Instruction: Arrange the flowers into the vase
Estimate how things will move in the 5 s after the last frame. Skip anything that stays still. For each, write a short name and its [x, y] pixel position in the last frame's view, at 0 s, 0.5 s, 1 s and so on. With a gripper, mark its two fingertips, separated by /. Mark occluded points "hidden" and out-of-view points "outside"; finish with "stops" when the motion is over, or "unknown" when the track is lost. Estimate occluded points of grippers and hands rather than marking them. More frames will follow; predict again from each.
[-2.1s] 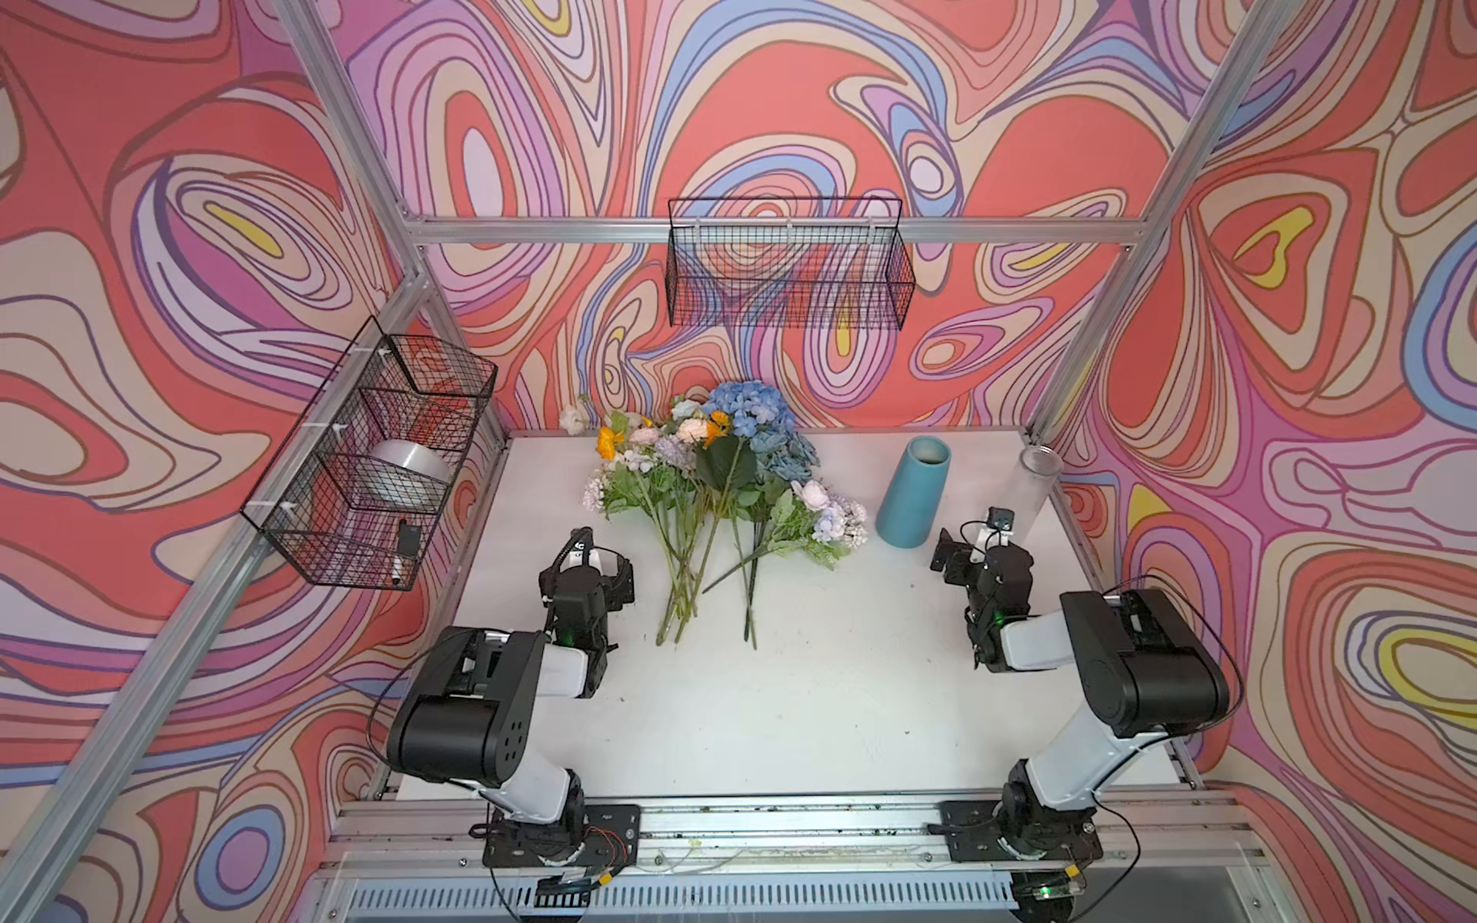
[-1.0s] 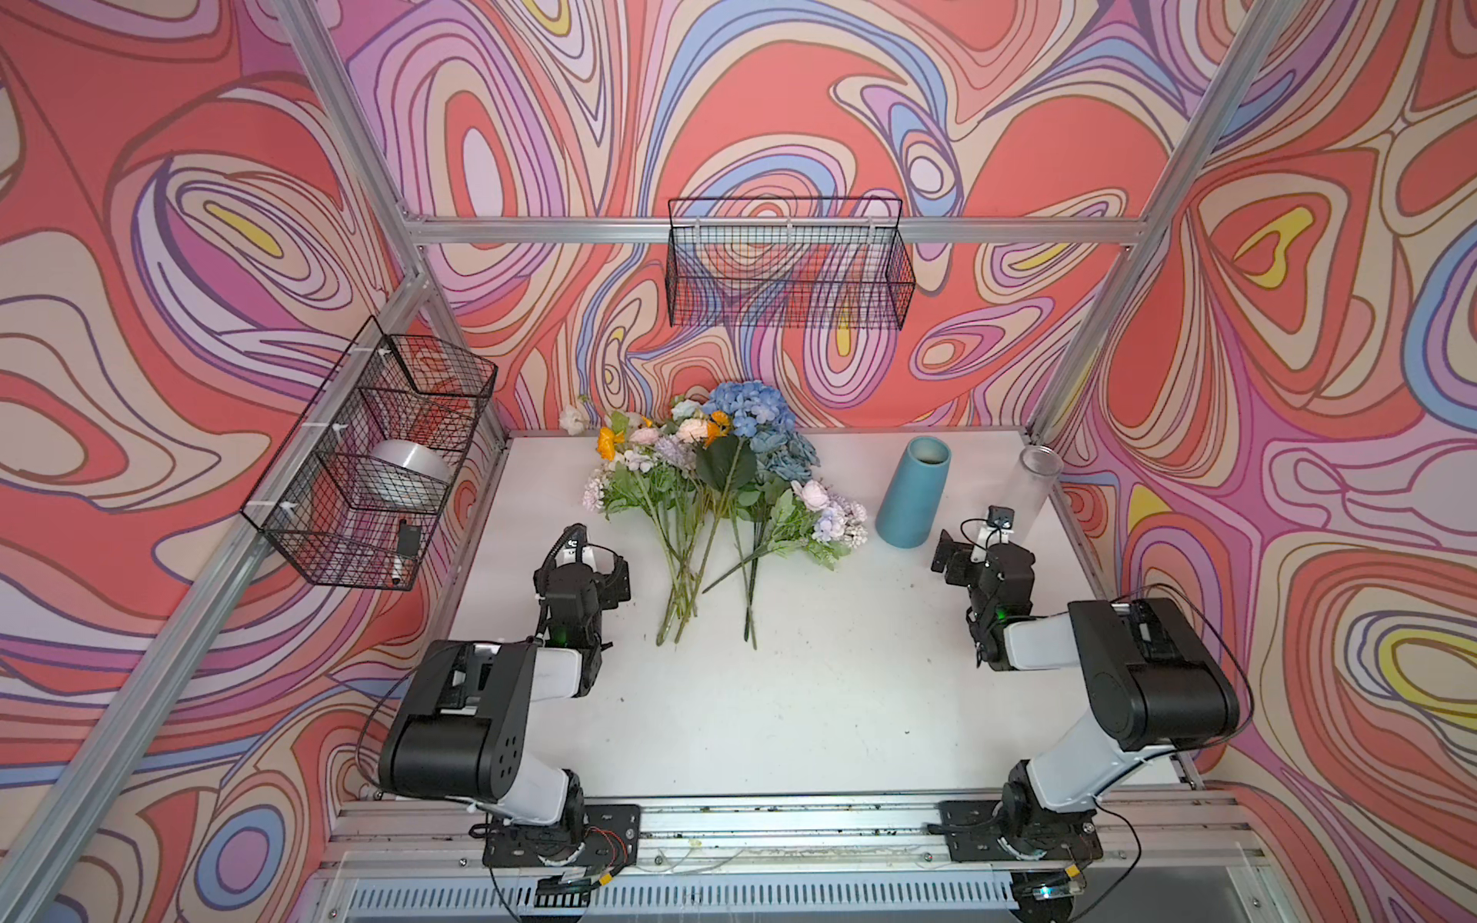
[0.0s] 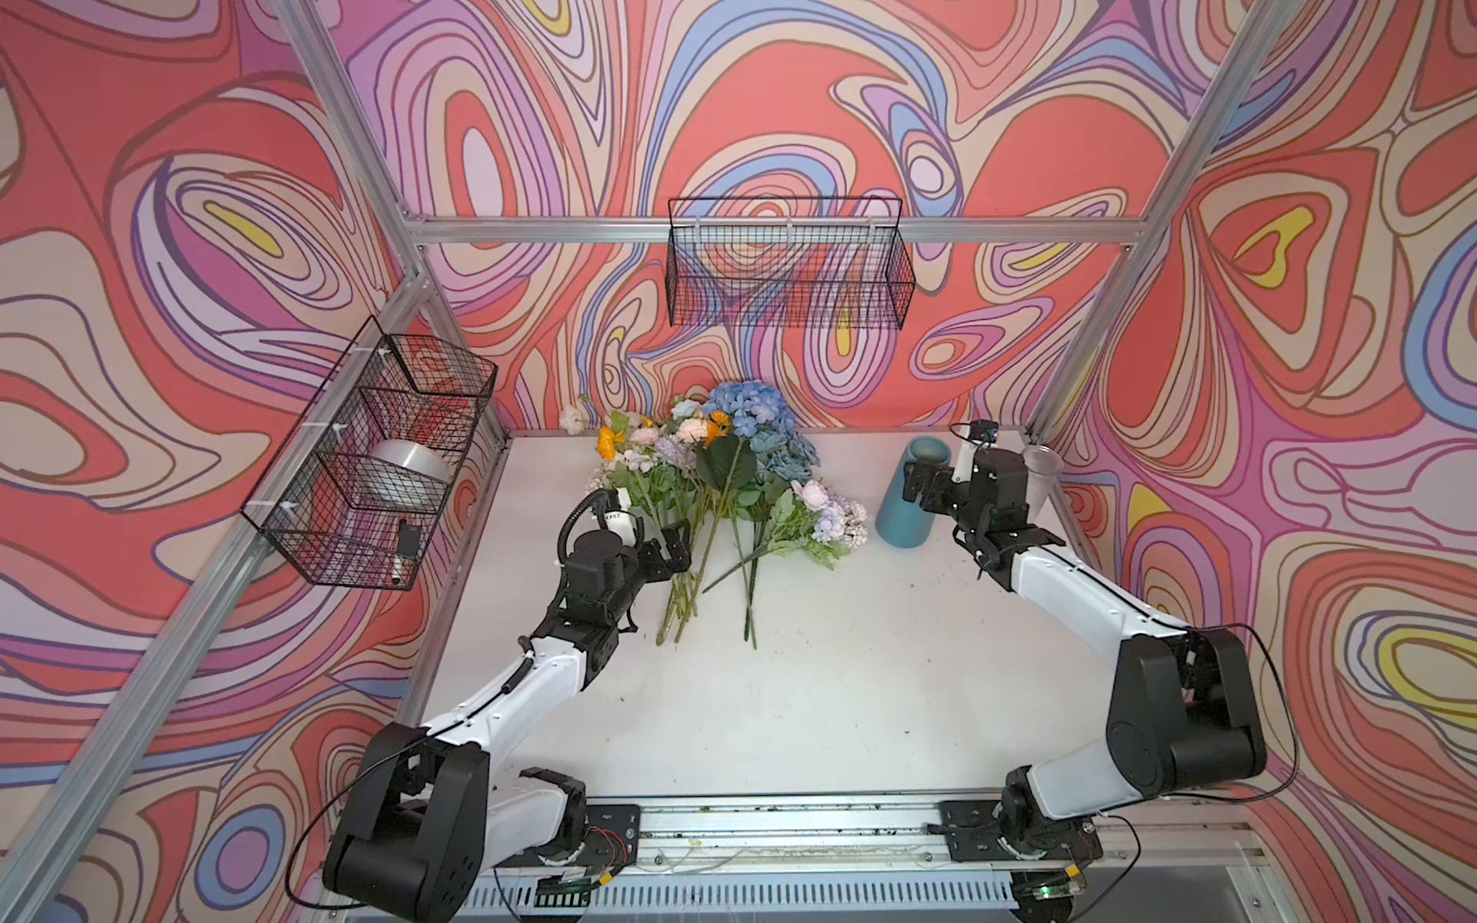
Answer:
teal vase: [914, 491] [914, 491] [880, 527] [846, 562] [819, 591] stops
light blue hydrangea stem: [736, 461] [736, 461] [736, 461] [736, 461] [736, 461] [736, 461] [736, 461] [736, 461] [736, 461] [736, 461] [703, 461]
robot's left gripper: [637, 531]/[686, 523] [644, 537]/[691, 526] [634, 536]/[682, 522] [640, 540]/[677, 531] [682, 530]/[706, 530] [687, 538]/[701, 538] [710, 546]/[720, 547] [701, 543]/[719, 545] [695, 531]/[716, 534] [696, 534]/[714, 537] [705, 538]/[709, 539]
robot's right gripper: [906, 465]/[958, 475] [901, 459]/[946, 462] [900, 501]/[947, 500] [812, 567]/[855, 548] [785, 559]/[836, 532] [788, 482]/[844, 462] [816, 474]/[872, 468] [821, 482]/[877, 476] stops

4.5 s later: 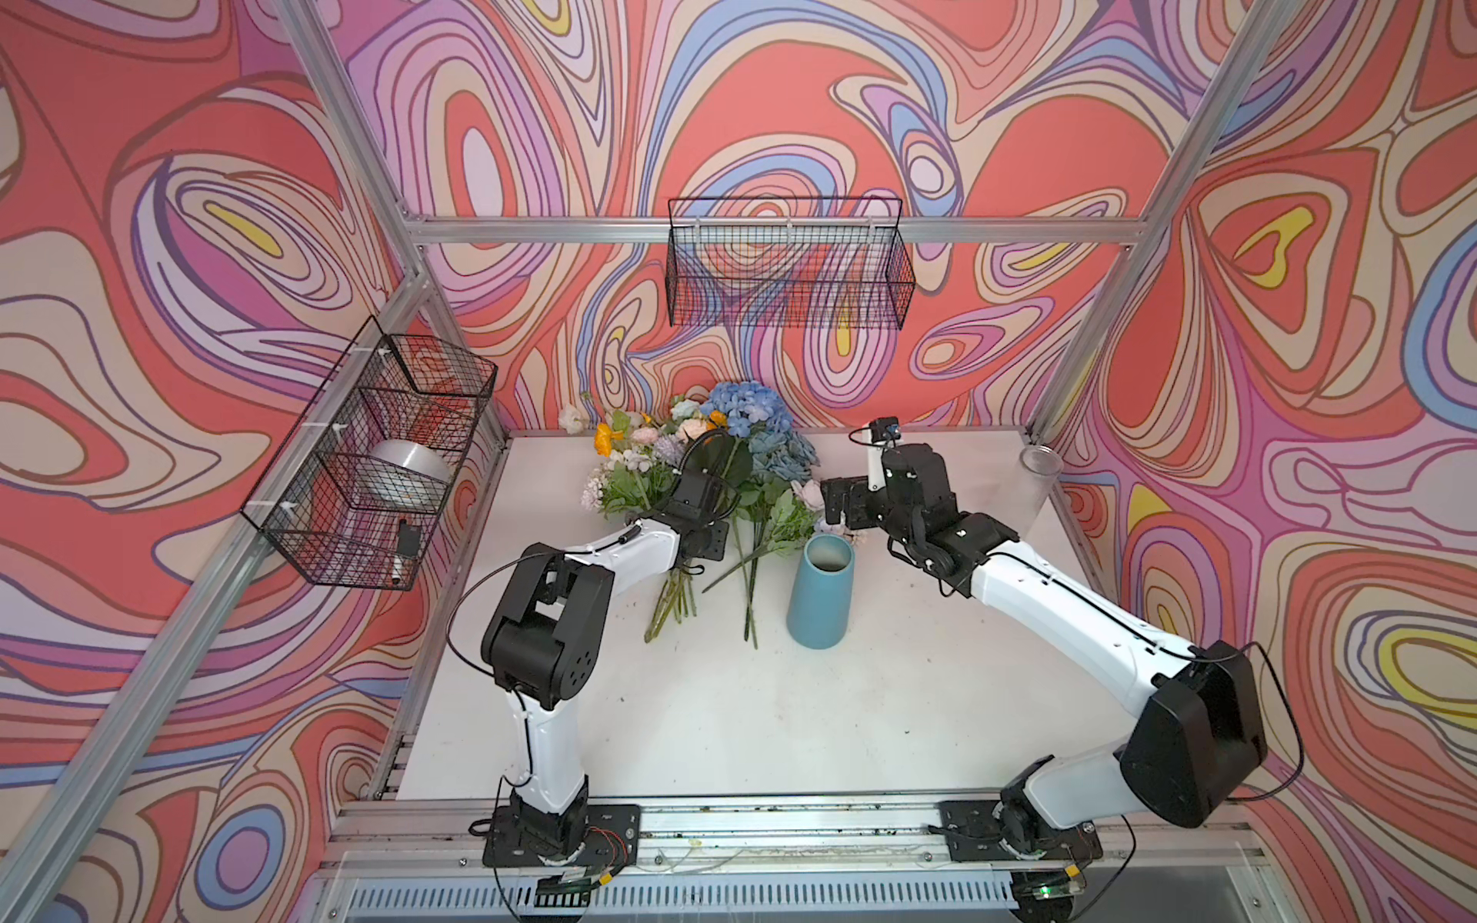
light blue hydrangea stem: [736, 461] [703, 461] [670, 460] [637, 459] [672, 397] [715, 352] [776, 355] [808, 340] [861, 324] [857, 373] [851, 416]
robot's left gripper: [696, 534]/[714, 537] [705, 538]/[709, 539] [711, 531]/[714, 531] [685, 547]/[688, 546] [703, 497]/[705, 497] [749, 484]/[751, 486] [768, 495]/[780, 506] [658, 472]/[710, 473] [653, 512]/[700, 498] [647, 517]/[692, 505] [661, 522]/[692, 517]
robot's right gripper: [823, 485]/[880, 478] [828, 483]/[886, 476] [833, 473]/[892, 467] [801, 475]/[852, 462] [763, 476]/[795, 458] [737, 474]/[750, 453] [744, 462]/[746, 459] [788, 416]/[791, 414] [847, 401]/[852, 398] [829, 474]/[833, 473] [820, 497]/[853, 486]

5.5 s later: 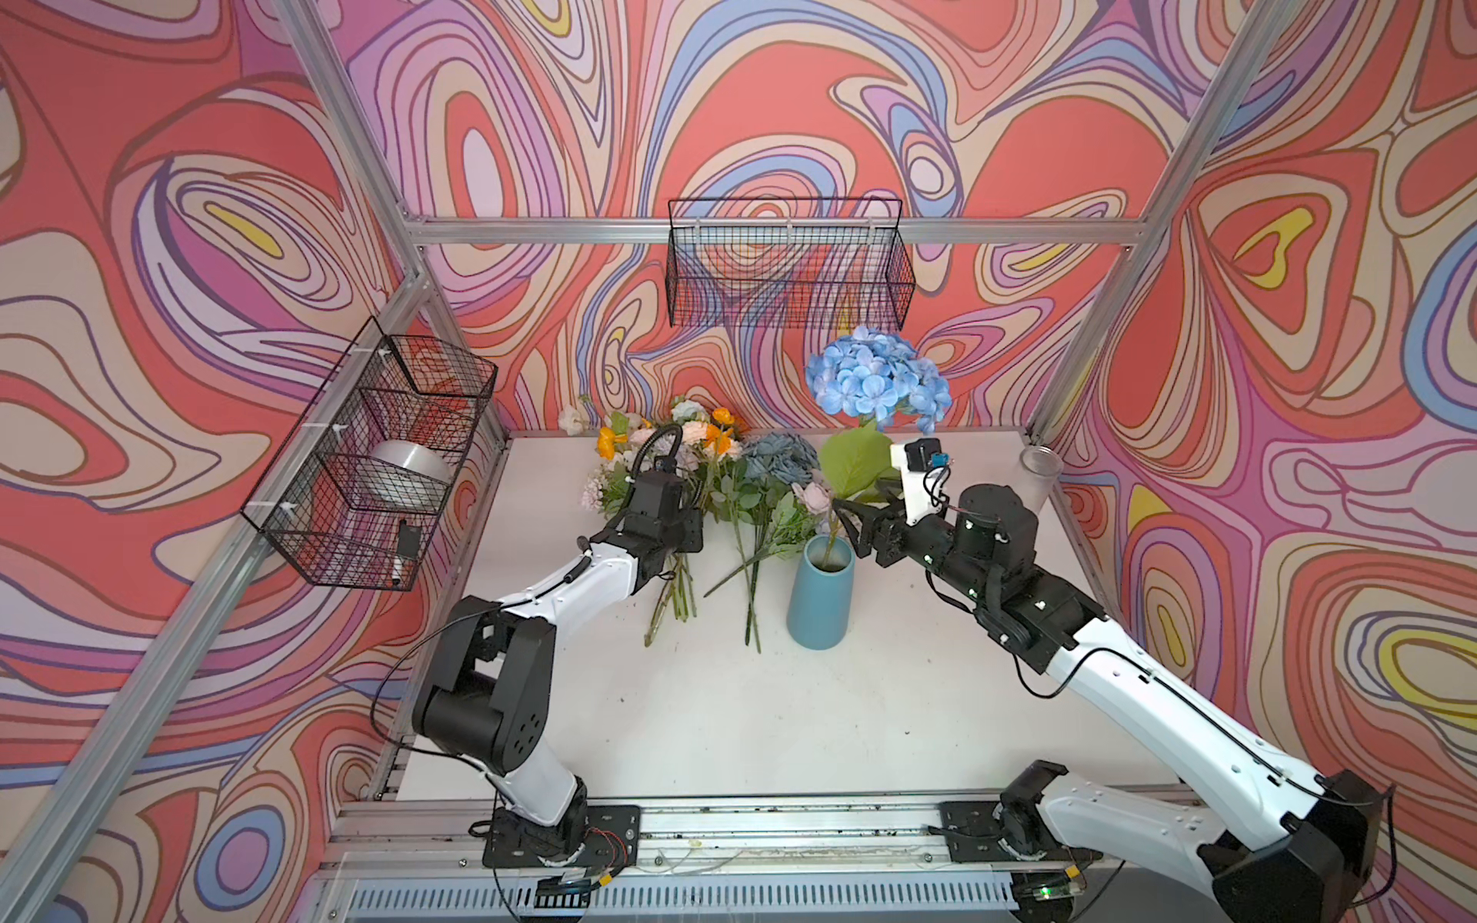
orange poppy stem: [669, 480] [668, 481] [660, 485] [660, 475] [649, 435] [654, 402] [696, 403] [737, 402] [777, 396] [816, 389] [830, 414]
robot's left gripper: [671, 520]/[698, 519] [670, 543]/[691, 544] [683, 551]/[685, 551] [698, 526]/[701, 526] [708, 511]/[710, 511] [736, 504]/[739, 506] [758, 509]/[760, 511] [757, 508]/[780, 529] [659, 491]/[710, 498] [656, 528]/[700, 517] [617, 528]/[664, 509]
robot's right gripper: [835, 500]/[877, 482] [827, 504]/[866, 485] [828, 502]/[867, 483] [829, 497]/[870, 478] [811, 505]/[840, 483] [762, 477]/[780, 456] [739, 487]/[747, 471] [742, 483]/[743, 481] [787, 463]/[788, 461] [855, 434]/[858, 432] [819, 488]/[822, 486]

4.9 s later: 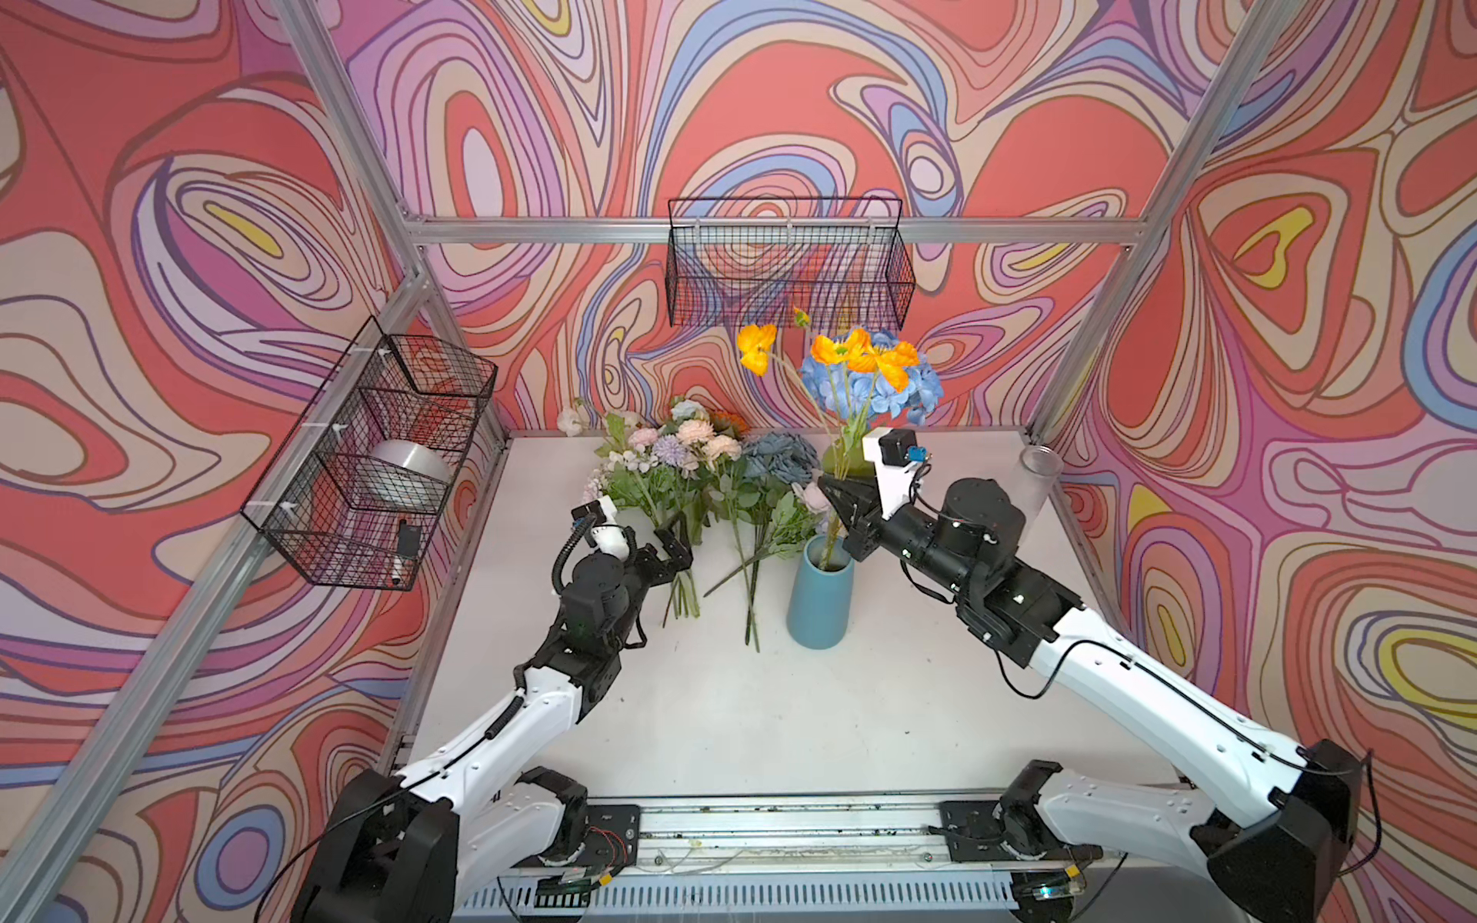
orange poppy stem: [833, 406] [817, 447] [767, 482] [742, 486] [757, 468] [797, 461] stops
white ranunculus stem: [623, 482] [623, 482] [623, 482] [623, 482] [623, 482] [623, 482] [623, 482] [623, 479] [622, 462] [631, 406] [664, 321]
robot's left gripper: [635, 529]/[683, 514] [593, 554]/[628, 526] [620, 535]/[651, 512] [616, 536]/[648, 511] [611, 538]/[644, 517] [636, 501]/[662, 487] [648, 517]/[668, 505] [660, 512]/[667, 508] [659, 505]/[661, 504] [678, 496]/[681, 496] [727, 463]/[730, 464]
robot's right gripper: [821, 478]/[823, 476] [820, 504]/[833, 497] [829, 520]/[874, 501] [806, 545]/[857, 521] [797, 517]/[844, 500] [814, 507]/[836, 501] stops

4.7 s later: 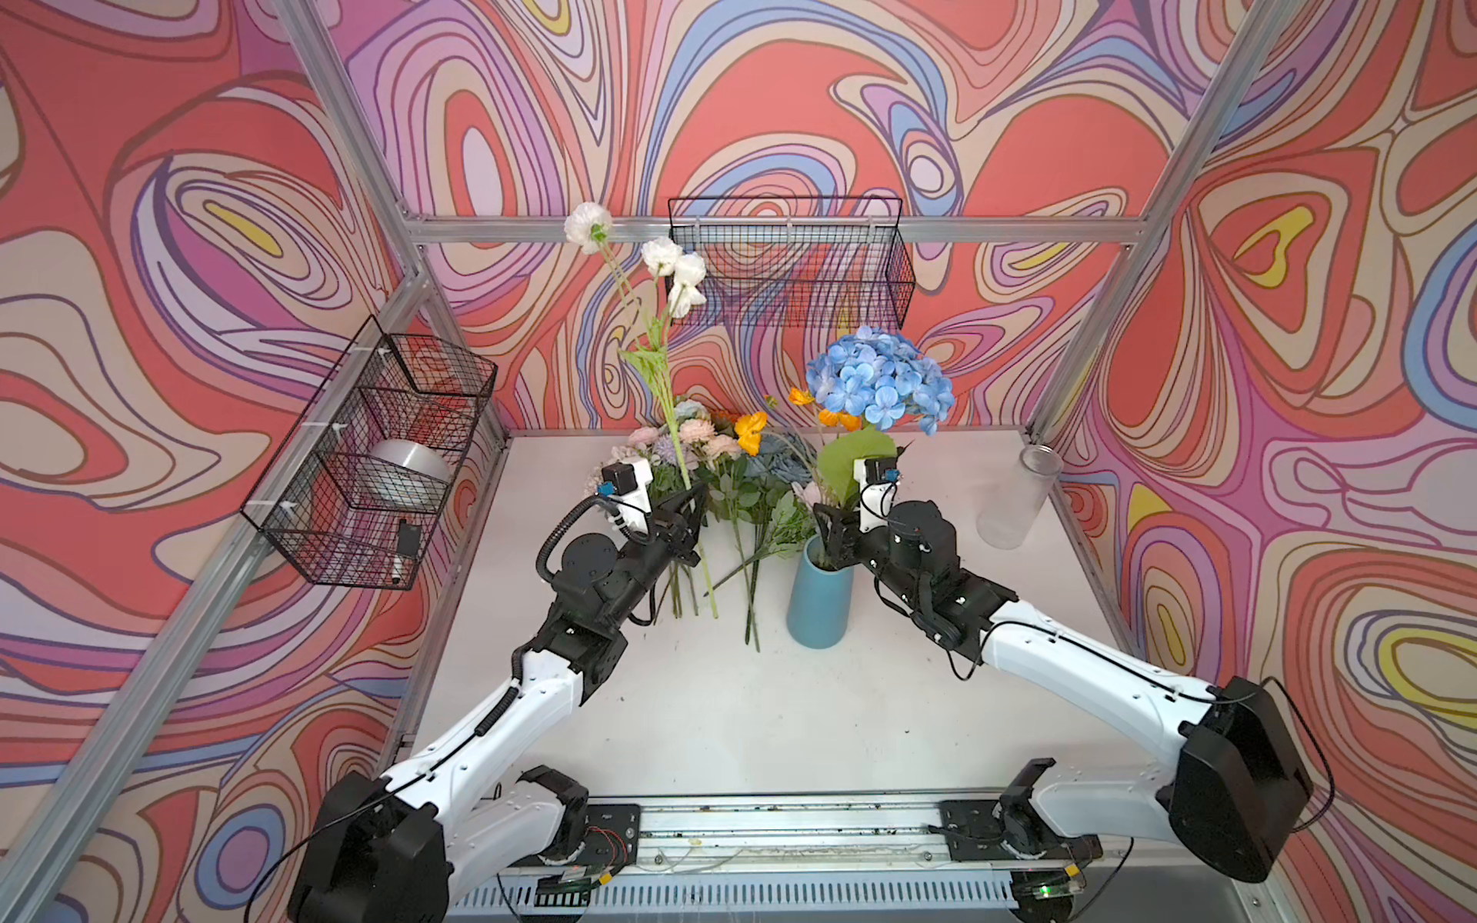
white ranunculus stem: [649, 367] [674, 291] [730, 299] [801, 351] [824, 383] [825, 404] [788, 423] [795, 421] [793, 421] [805, 419] [823, 418]
robot's left gripper: [701, 486]/[703, 487] [747, 430]/[750, 431] [791, 426]/[793, 427] [827, 487]/[828, 489] [836, 518]/[839, 520] [831, 534]/[847, 547] [803, 542]/[844, 570] [743, 532]/[794, 555] [670, 532]/[719, 531] [608, 542]/[646, 521] [697, 519]/[726, 512]
robot's right gripper: [815, 507]/[839, 502] [815, 507]/[840, 503] [819, 503]/[844, 501] [825, 504]/[850, 501] [837, 519]/[867, 512] [831, 536]/[884, 516] [828, 531]/[879, 514] [814, 538]/[865, 517] [797, 516]/[847, 497] [809, 499]/[841, 490] [817, 495]/[837, 491]

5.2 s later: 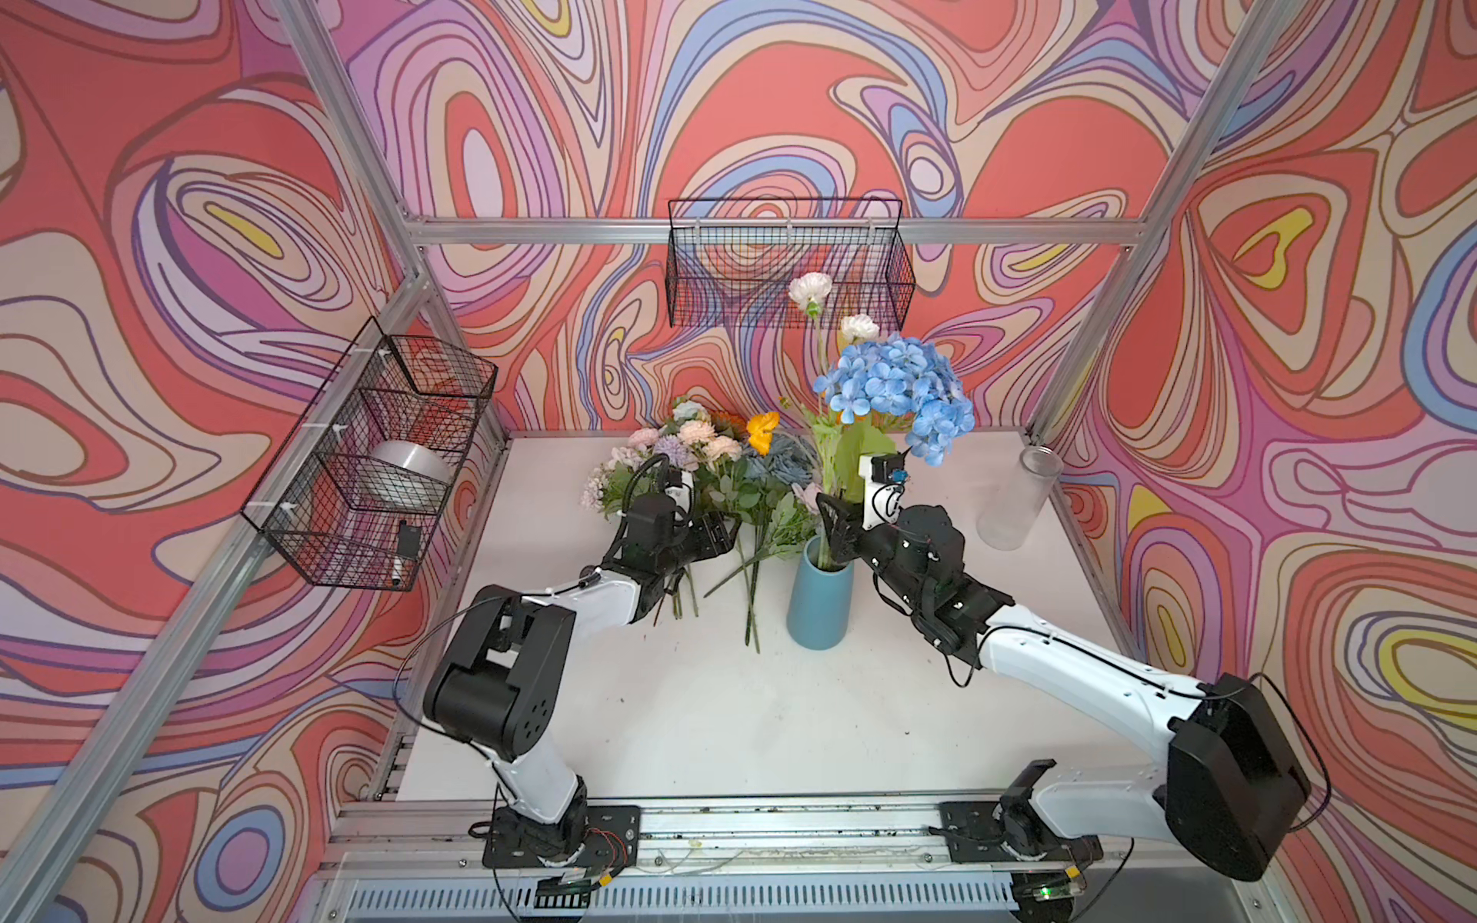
peach rose stem: [720, 498] [720, 498] [726, 498] [695, 478] [658, 416] [667, 359] [702, 343] [754, 356] [772, 392] [721, 319] [745, 343]
robot's left gripper: [712, 525]/[741, 518] [724, 537]/[749, 531] [739, 534]/[741, 534] [714, 527]/[716, 526] [684, 480]/[687, 480] [727, 441]/[730, 442] [746, 391]/[748, 392] [802, 431]/[804, 433] [803, 478]/[805, 479] [781, 402]/[784, 403] [805, 414]/[807, 416]

